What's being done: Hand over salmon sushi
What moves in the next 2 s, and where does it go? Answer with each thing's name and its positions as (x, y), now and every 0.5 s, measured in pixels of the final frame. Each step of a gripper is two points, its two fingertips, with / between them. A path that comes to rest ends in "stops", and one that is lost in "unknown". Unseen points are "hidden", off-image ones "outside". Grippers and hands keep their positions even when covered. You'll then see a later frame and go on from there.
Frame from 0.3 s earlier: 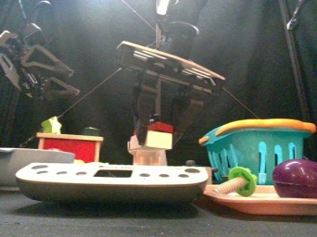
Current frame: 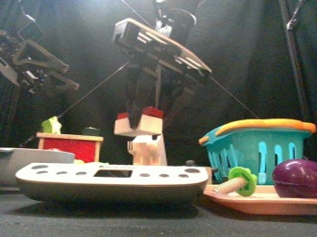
salmon sushi toy: (139, 122) (136, 106) (136, 102) (138, 104) (130, 102)
left gripper: (68, 68)/(78, 87) (100, 76)/(99, 95) (120, 87)/(112, 99) (127, 94)/(117, 101) (120, 92)/(111, 99)
right gripper: (134, 128)/(159, 129) (138, 112)/(157, 114) (142, 107)/(157, 109) (151, 112)/(163, 119) (166, 118)/(174, 127)

